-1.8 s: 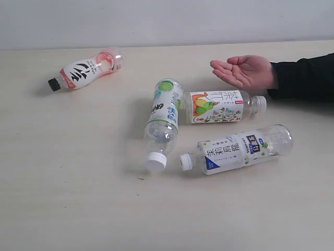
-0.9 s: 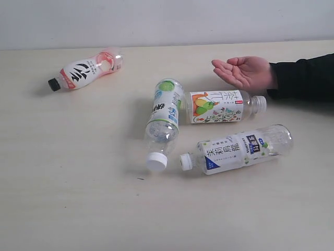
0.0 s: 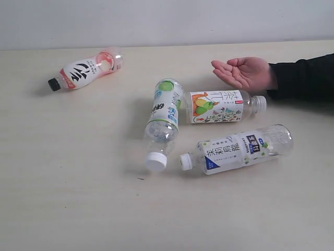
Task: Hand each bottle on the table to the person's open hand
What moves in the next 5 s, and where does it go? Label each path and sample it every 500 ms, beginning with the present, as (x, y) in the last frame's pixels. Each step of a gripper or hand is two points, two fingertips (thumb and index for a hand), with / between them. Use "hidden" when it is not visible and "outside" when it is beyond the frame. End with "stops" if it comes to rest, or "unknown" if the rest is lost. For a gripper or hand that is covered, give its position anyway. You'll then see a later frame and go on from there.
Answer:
pink-labelled bottle with black cap: (88, 69) (88, 69) (88, 69) (88, 69) (88, 69) (88, 70) (89, 70) (87, 72) (107, 57) (152, 48) (222, 42)
robot's left gripper: outside (54, 28)/(55, 28) (74, 28)/(96, 45) (74, 51)/(100, 75) (82, 58)/(105, 82) (79, 58)/(103, 81) (84, 64)/(101, 78) (82, 67)/(101, 78) (88, 45)/(114, 50) (142, 59)/(172, 60) (226, 62)/(263, 53)

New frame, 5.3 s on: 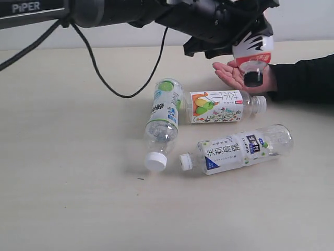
pink-labelled bottle with black cap: (253, 32) (251, 40) (249, 48) (247, 56) (242, 59) (235, 61) (235, 61) (239, 62) (244, 64) hidden hidden
lime-labelled bottle with white cap: (163, 121) (160, 120) (156, 120) (152, 120) (148, 119) (144, 120) (144, 120) (144, 120) (152, 120) (156, 121) (155, 121)
tea bottle with colourful fruit label: (222, 107) (222, 107) (222, 107) (222, 107) (219, 108) (212, 108) stops
person's hand: (228, 64)/(213, 64) (228, 64)/(214, 66) (229, 65)/(215, 67) (230, 65)/(216, 68) (229, 67)/(216, 70) (229, 65)/(215, 69) (229, 64)/(215, 68) (230, 63)/(216, 70) (233, 61)/(218, 71) outside outside
robot's left gripper: (252, 51)/(289, 35) (266, 52)/(297, 32) (256, 65)/(283, 46) (252, 75)/(277, 57) (246, 78)/(270, 60) (240, 79)/(263, 62) (240, 79)/(263, 62) (239, 84)/(268, 63) (246, 77)/(279, 57) (264, 60)/(290, 50) (274, 59)/(275, 59)

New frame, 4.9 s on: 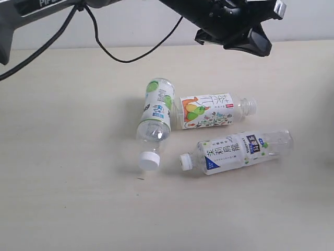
person's hand: outside outside outside outside (313, 33)/(303, 61) (287, 35)/(279, 58) (268, 38)/(262, 56) (255, 42)/(246, 54) (244, 47)/(227, 53) (240, 49)/(224, 50) (240, 50)/(223, 52)
robot's left gripper: (280, 58)/(281, 58) (244, 65)/(244, 65) (200, 75)/(201, 75) (152, 65)/(152, 65) (68, 49)/(68, 49) outside outside outside outside (154, 37)/(154, 37) (89, 53)/(90, 53)

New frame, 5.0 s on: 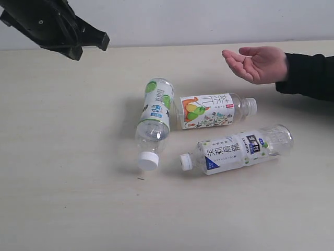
lime-labelled bottle with white cap: (154, 121) (154, 121) (154, 121) (154, 121) (154, 121) (151, 120) (146, 118) (145, 101) (197, 78) (234, 63) (264, 50)
person's hand: (240, 50)/(223, 52) (240, 48)/(225, 48) (239, 50)/(224, 49) (239, 51)/(223, 51) (238, 52)/(223, 52) (238, 53)/(222, 53) (237, 54)/(222, 55) (237, 55)/(222, 55) (239, 60)/(226, 66) (240, 63)/(224, 68) (240, 64)/(222, 68)
robot's left gripper: (89, 53)/(90, 53) (132, 66)/(169, 78) (146, 89)/(181, 100) (147, 92)/(180, 104) (146, 94)/(180, 105) (144, 109)/(176, 120) (145, 112)/(170, 121) (140, 100)/(166, 108) (190, 74)/(222, 77) (268, 33)/(312, 22) (264, 56)/(296, 41)

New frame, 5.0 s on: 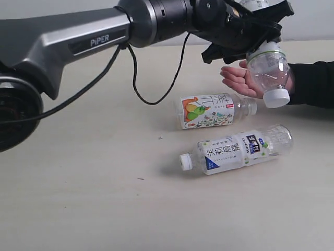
lime-labelled bottle with white cap: (264, 50) (256, 67) (255, 66) (255, 66) (274, 56) (305, 41) hidden hidden hidden hidden hidden
person's hand: (240, 64)/(222, 68) (241, 61)/(222, 71) (240, 59)/(222, 70) (240, 58)/(221, 69) (262, 49)/(240, 58) (298, 35)/(273, 40) outside outside outside (236, 46)/(216, 48) (237, 47)/(217, 49)
robot's left gripper: (264, 56)/(296, 41) (256, 74)/(284, 60) (254, 71)/(282, 57) (247, 72)/(288, 52) (245, 72)/(287, 55) (238, 37)/(287, 33) (240, 44)/(243, 46) (235, 73)/(235, 74) (251, 88)/(251, 88) (195, 89)/(195, 89) (133, 120)/(133, 121)

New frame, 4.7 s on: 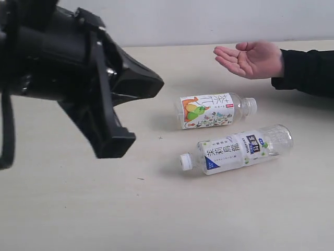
Suntory bottle with white and blue label: (239, 150) (239, 150) (239, 150) (239, 150) (239, 150) (239, 150) (239, 150) (239, 150) (239, 150) (242, 150) (248, 154)
person's hand: (236, 46)/(216, 48) (237, 47)/(217, 49) (237, 49)/(219, 51) (237, 51)/(219, 54) (236, 53)/(218, 56) (235, 54)/(217, 58) (235, 54)/(217, 59) (235, 55)/(216, 60) stops
robot's left gripper: (168, 92)/(168, 92) (125, 125)/(125, 125) (89, 100)/(89, 100) outside outside stops
robot's right gripper: outside outside outside outside outside outside (273, 108)/(273, 102) (242, 161)/(229, 131) (233, 168)/(226, 135) (229, 168)/(223, 135) (234, 175)/(228, 148)

